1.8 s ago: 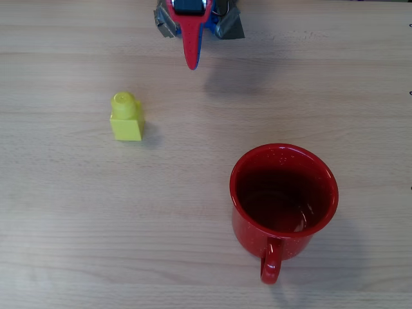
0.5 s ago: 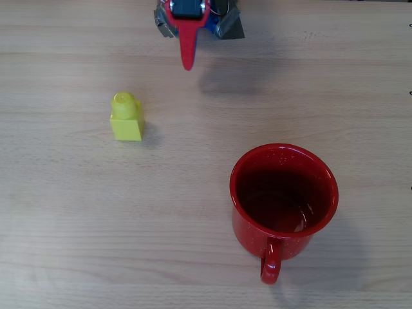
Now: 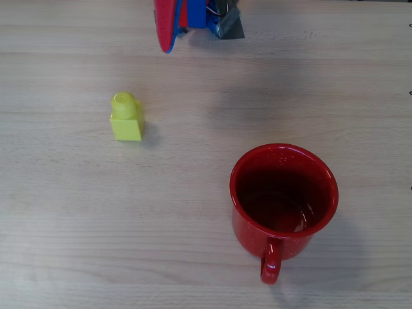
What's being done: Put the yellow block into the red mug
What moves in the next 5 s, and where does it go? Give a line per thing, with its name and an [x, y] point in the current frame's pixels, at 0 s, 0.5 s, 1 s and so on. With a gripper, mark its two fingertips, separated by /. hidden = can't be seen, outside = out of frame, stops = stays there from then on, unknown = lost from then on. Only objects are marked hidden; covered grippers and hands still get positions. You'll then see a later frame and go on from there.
yellow block: [127, 117] [127, 117] [127, 117] [127, 117] [127, 117] [127, 117] [128, 113] [131, 105] [143, 91] [178, 68] [217, 69]
red and blue gripper: [165, 51]/[168, 52] [138, 59]/[143, 55] [112, 77]/[124, 62] [101, 108]/[121, 76] [109, 128]/[126, 91] [116, 138]/[130, 98] [126, 135]/[133, 108] [126, 124]/[137, 98] [138, 109]/[151, 84] [176, 88]/[183, 66] [219, 91]/[216, 70]

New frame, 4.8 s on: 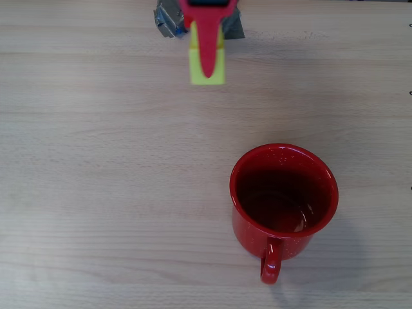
yellow block: [207, 54] [232, 90] [257, 127] [272, 155] [272, 172] [272, 196] [275, 223] stops
red and blue gripper: [208, 77]/[207, 57] [235, 114]/[230, 89] [261, 151]/[252, 121] [278, 180]/[266, 146] [278, 196]/[267, 162] [282, 206]/[268, 168] [290, 215]/[271, 173] [279, 174]/[272, 164] [234, 106]/[231, 105] [193, 45]/[194, 47] [189, 49]/[190, 51]

